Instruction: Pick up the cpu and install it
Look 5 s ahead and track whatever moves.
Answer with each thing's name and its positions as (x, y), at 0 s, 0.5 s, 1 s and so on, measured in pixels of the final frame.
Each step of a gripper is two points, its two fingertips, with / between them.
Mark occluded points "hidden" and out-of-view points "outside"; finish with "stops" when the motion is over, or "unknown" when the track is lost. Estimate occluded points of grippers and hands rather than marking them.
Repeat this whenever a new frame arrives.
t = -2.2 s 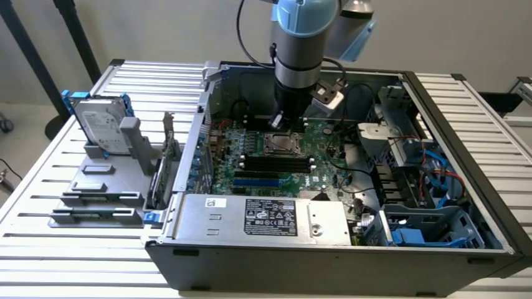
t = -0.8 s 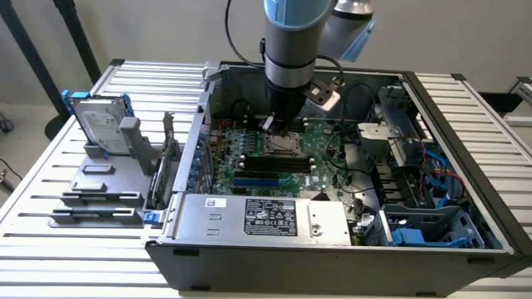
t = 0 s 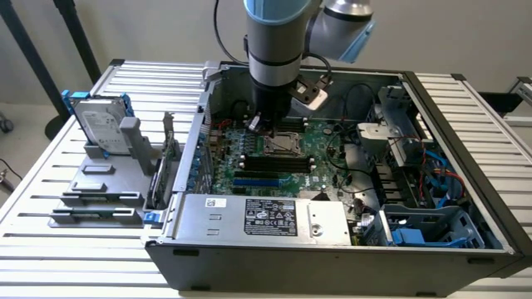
gripper: (272, 135)/(272, 135) (271, 136)/(271, 136) (270, 139)/(271, 139) (270, 142)/(270, 142) (267, 145)/(267, 144) (264, 147)/(264, 147) (263, 148)/(264, 148) stops

